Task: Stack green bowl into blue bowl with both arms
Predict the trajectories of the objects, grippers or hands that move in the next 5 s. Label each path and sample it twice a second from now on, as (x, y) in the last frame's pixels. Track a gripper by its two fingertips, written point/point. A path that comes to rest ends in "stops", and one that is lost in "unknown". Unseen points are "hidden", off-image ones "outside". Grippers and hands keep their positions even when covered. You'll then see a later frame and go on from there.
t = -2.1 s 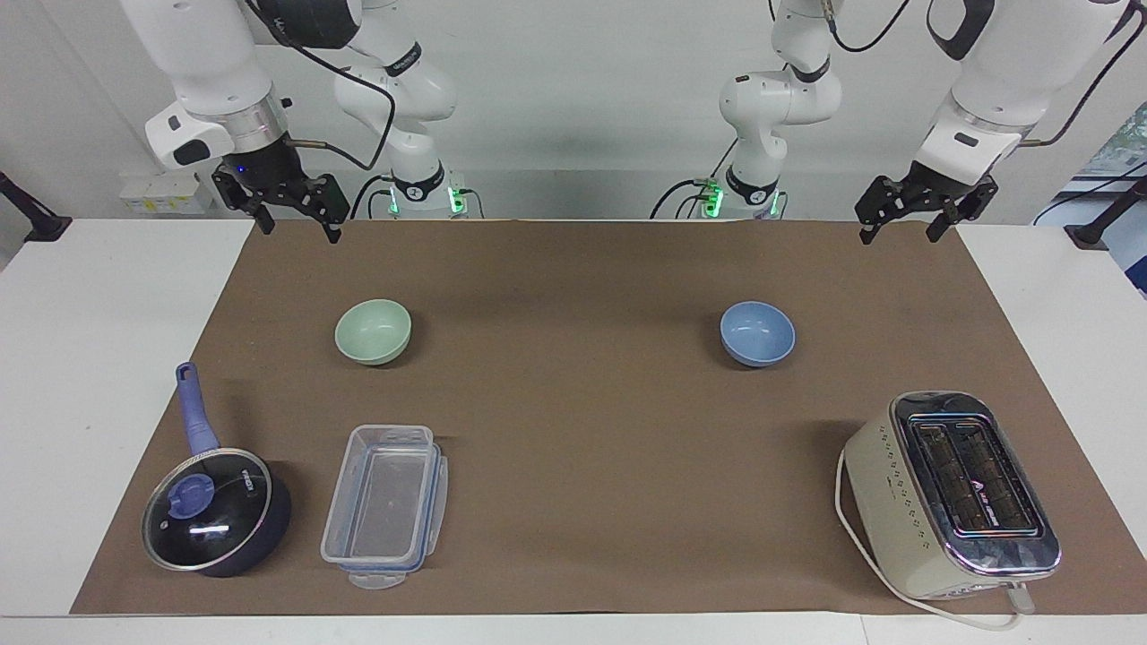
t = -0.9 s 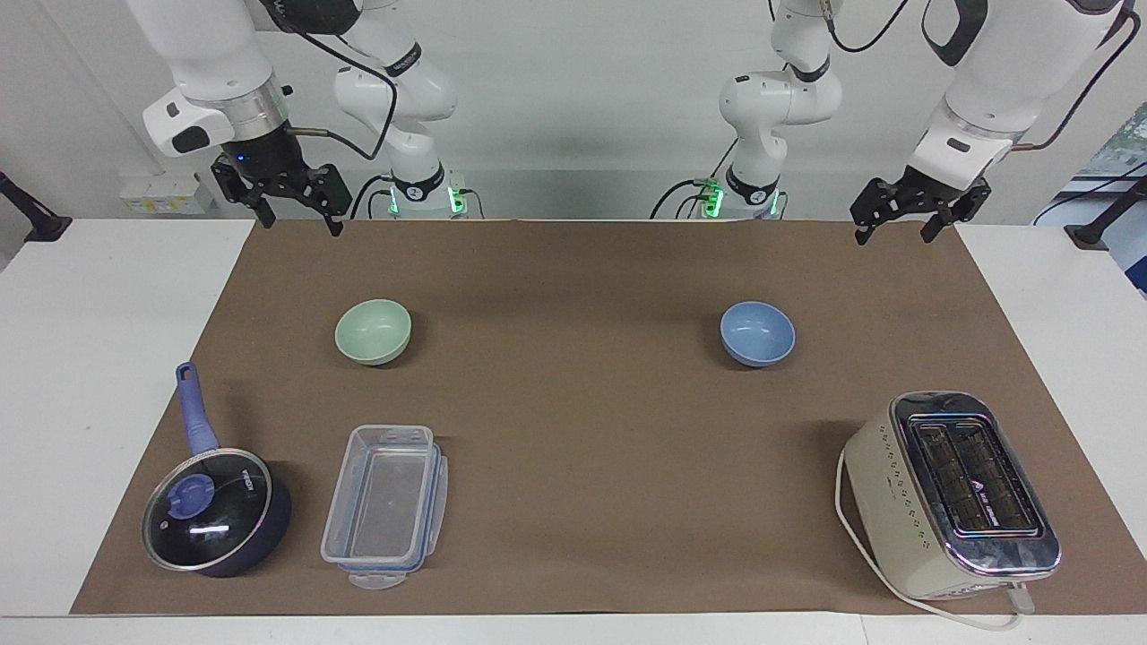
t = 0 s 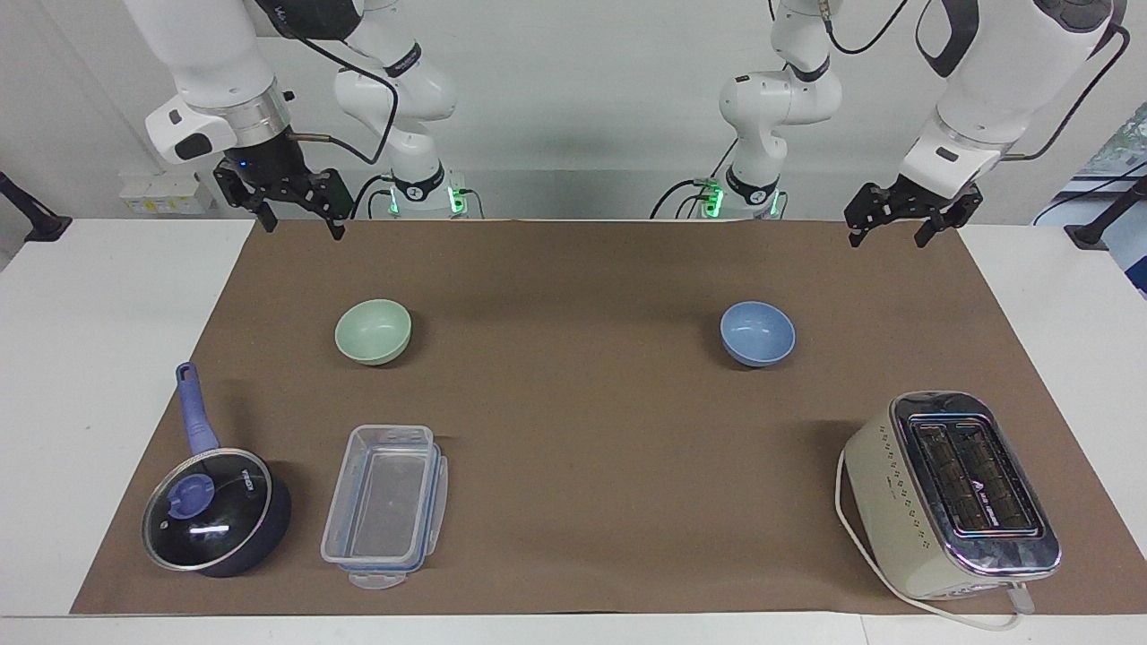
robot's left gripper: (860, 241)/(922, 239) (855, 243)/(917, 243) (852, 246)/(913, 246) (848, 250)/(909, 251) (829, 264)/(888, 266) (791, 289)/(844, 297) (766, 308)/(814, 316) (756, 326)/(802, 333) (760, 339)/(783, 343) (774, 340)/(777, 341) (789, 324)/(792, 325)

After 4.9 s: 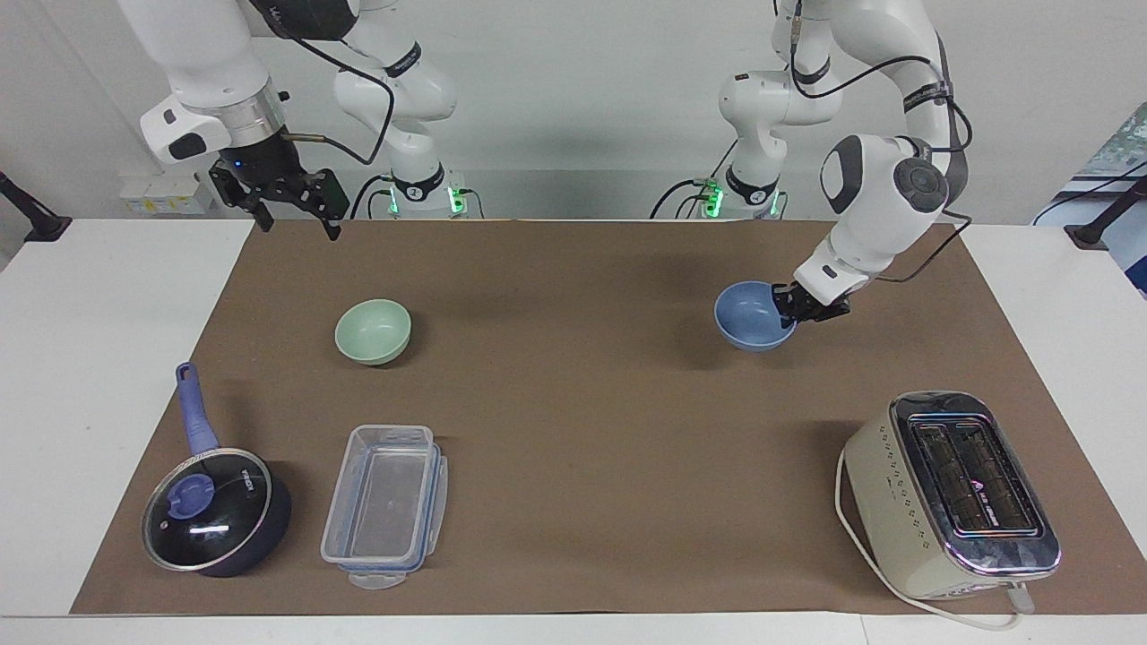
blue bowl: (754, 315) (705, 306) (623, 293) (586, 298) stops
robot's left gripper: (788, 326)/(792, 327) (745, 315)/(748, 316) (654, 301)/(657, 301) (612, 308)/(615, 308) (603, 312)/(637, 313) (689, 327)/(736, 327) (817, 312)/(871, 314) (872, 279)/(933, 277) (882, 243)/(944, 241) stops
robot's right gripper: (270, 226)/(333, 234) (269, 225)/(332, 234) (268, 225)/(331, 234) (267, 228)/(329, 237) (271, 244)/(332, 252) (291, 278)/(347, 282) (312, 313)/(362, 314) (310, 330)/(357, 330) (322, 337)/(357, 337) (336, 338)/(351, 338) (348, 330)/(350, 330)

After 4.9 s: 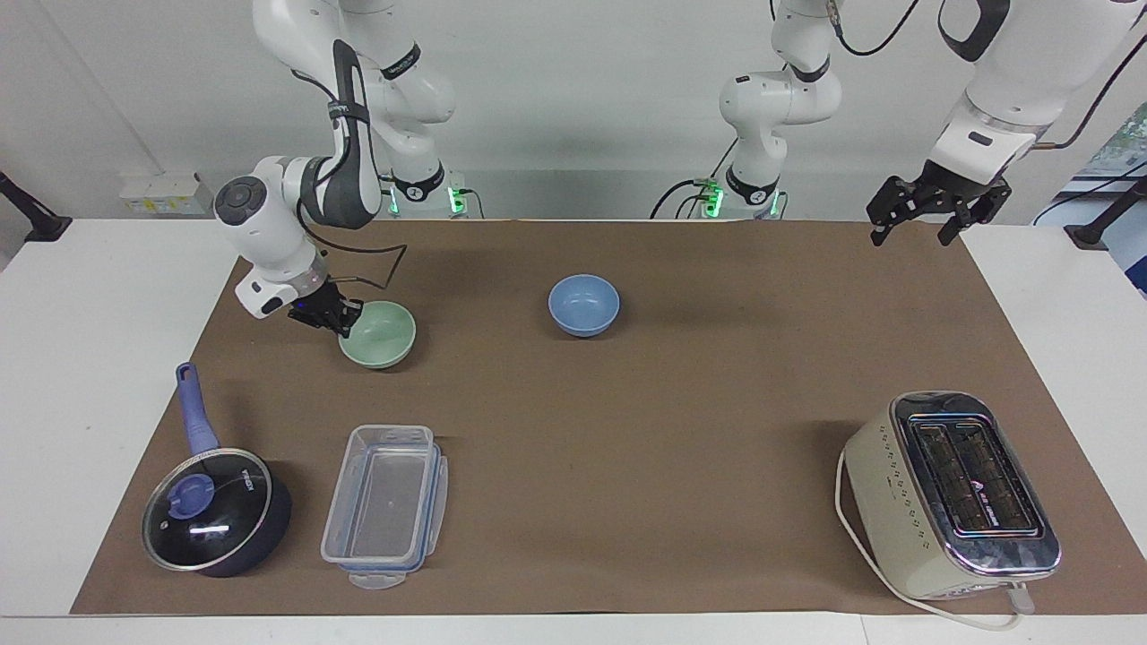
green bowl: (378, 333) (430, 308) (518, 291) (578, 287) (582, 290) (584, 294) stops
robot's right gripper: (343, 334)/(346, 334) (393, 313)/(395, 312) (482, 295)/(484, 295) (543, 292)/(545, 291) (547, 295)/(549, 295) (548, 300)/(550, 300) (548, 300)/(556, 299) (535, 300)/(574, 295) (471, 296)/(524, 293) (350, 290)/(405, 296) (285, 230)/(346, 241)

